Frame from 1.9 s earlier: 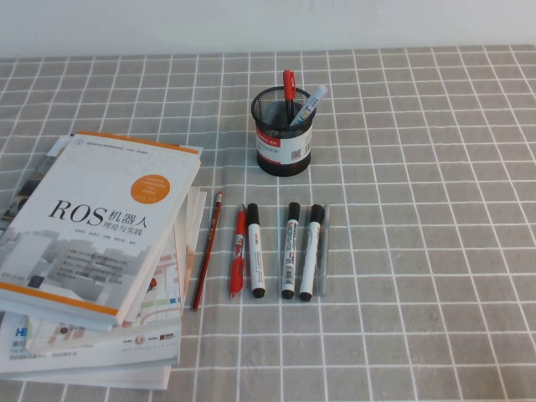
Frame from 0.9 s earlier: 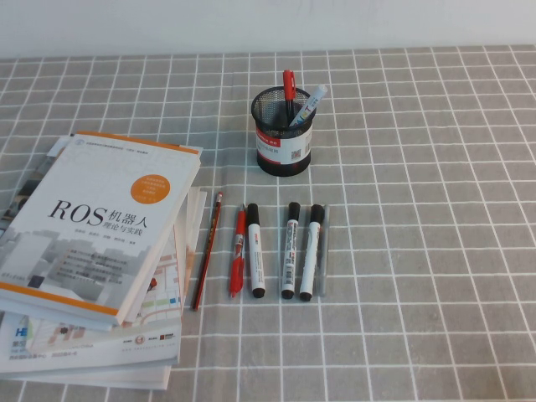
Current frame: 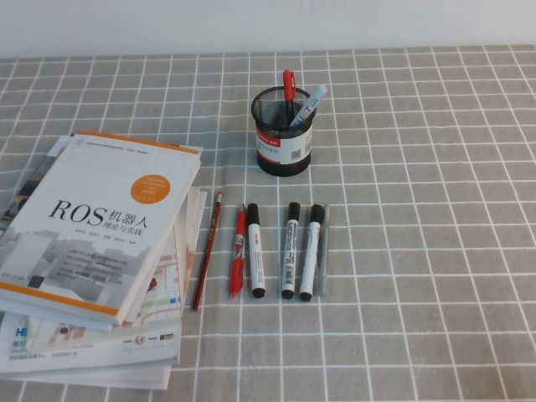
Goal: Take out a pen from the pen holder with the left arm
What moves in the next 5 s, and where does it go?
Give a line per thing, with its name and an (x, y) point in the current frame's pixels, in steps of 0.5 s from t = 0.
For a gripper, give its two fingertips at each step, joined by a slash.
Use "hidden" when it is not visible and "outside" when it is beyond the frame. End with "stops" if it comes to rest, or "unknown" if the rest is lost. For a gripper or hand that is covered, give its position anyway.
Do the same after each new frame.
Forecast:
black robot gripper: outside outside outside outside outside (88, 203)/(59, 168) (140, 190)/(119, 157) (227, 169)/(218, 137) (302, 157)/(313, 122) (325, 142)/(330, 111) (331, 125)/(333, 99)

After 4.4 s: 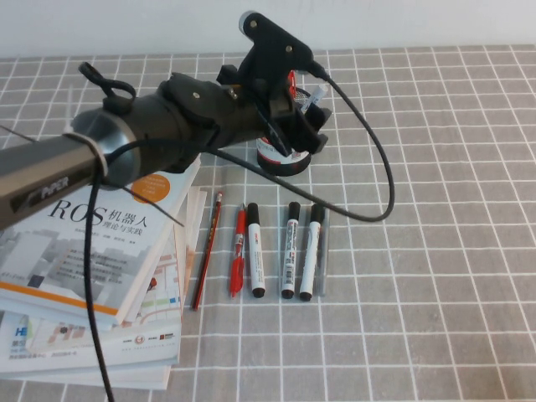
white paint marker: (297, 121) (297, 121) (297, 121) (300, 105) (305, 40) (242, 65) (212, 177) (218, 250) (207, 235) (218, 243) (220, 244)
black pen with red cap: (291, 115) hidden hidden hidden (279, 116) stops
black robot gripper: (322, 145)/(328, 114) (333, 128)/(336, 100) (321, 114)/(321, 98) (318, 92)/(314, 81) outside (234, 54)/(245, 50) (228, 136)/(241, 137) (228, 213)/(245, 216) (205, 202)/(224, 204) (212, 212)/(231, 214) (188, 170)/(210, 175)

